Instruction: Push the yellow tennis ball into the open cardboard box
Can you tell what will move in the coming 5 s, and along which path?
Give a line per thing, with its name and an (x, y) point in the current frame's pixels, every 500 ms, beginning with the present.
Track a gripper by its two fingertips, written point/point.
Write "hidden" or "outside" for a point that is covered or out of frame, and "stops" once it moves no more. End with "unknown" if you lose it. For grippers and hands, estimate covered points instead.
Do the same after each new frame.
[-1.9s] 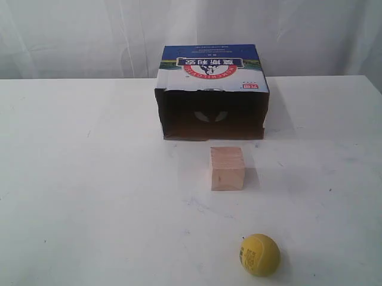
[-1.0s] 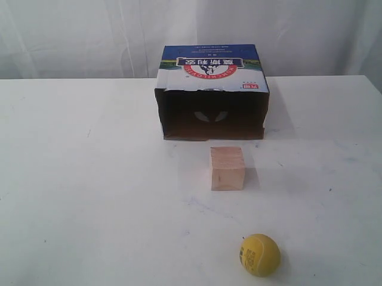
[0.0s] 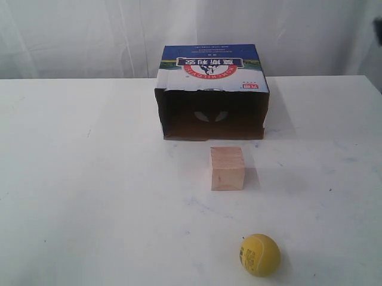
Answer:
yellow tennis ball: (260, 255) (260, 255) (260, 255) (260, 255) (260, 255) (260, 255) (259, 255) (261, 254) (258, 255) (242, 245) (227, 234)
robot's right gripper: outside outside (362, 117)/(362, 117) (287, 182)/(287, 182) (261, 229)/(261, 229) (261, 246)/(261, 246) (254, 251)/(254, 251) (276, 237)/(276, 237) (270, 247)/(270, 247) (229, 235)/(229, 235) (224, 215)/(224, 215)

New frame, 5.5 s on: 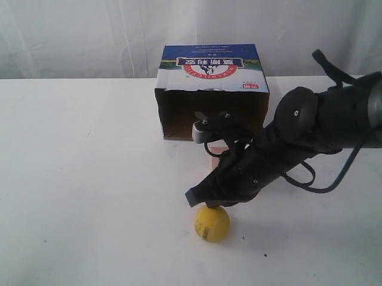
yellow tennis ball: (212, 223) (193, 224) (182, 209) (176, 204) (160, 202) (153, 195) (152, 190) (153, 187) (154, 184) (155, 182) (159, 177)
robot's right gripper: (207, 212)/(207, 212) (169, 184)/(169, 184) (182, 193)/(182, 193) (175, 183)/(175, 183) (160, 183)/(160, 183) (125, 201)/(125, 201) (126, 193)/(126, 193) (131, 183)/(131, 183) (140, 171)/(140, 171) (138, 171)/(138, 171) (142, 169)/(142, 169)

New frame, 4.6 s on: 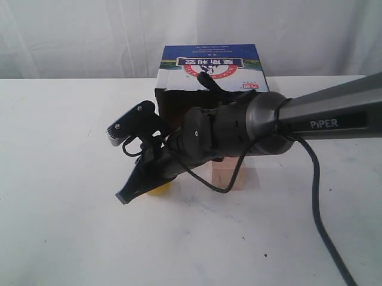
yellow tennis ball: (156, 181) (160, 176) (164, 172) (163, 168) hidden hidden hidden hidden hidden (202, 136) (195, 137)
robot's right gripper: (139, 176)/(139, 176) (146, 166)/(146, 166) (154, 156)/(154, 156) (149, 131)/(149, 131) (127, 178)/(127, 178) (151, 159)/(151, 159) (151, 155)/(151, 155) (185, 159)/(185, 159) (195, 116)/(195, 116) (206, 117)/(206, 117) (195, 140)/(195, 140)

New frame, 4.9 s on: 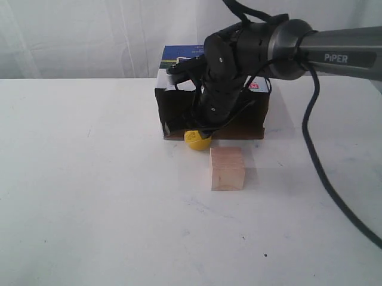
yellow tennis ball: (198, 137) (186, 139) (182, 130) (208, 118) (238, 107) (234, 100) (219, 91) (202, 89) (184, 90) (187, 93) (199, 96)
robot's right gripper: (200, 137)/(200, 137) (175, 151)/(175, 151) (169, 141)/(169, 141) (172, 104)/(172, 104) (185, 129)/(185, 129) (204, 119)/(204, 119) (378, 35)/(378, 35) outside outside outside outside

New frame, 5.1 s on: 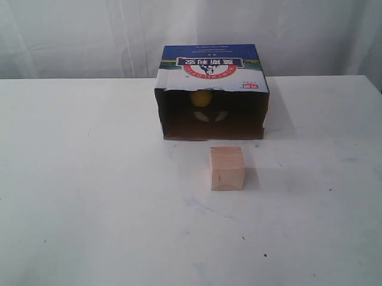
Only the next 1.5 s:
yellow tennis ball: (201, 97) (193, 95) (183, 93) (182, 89)

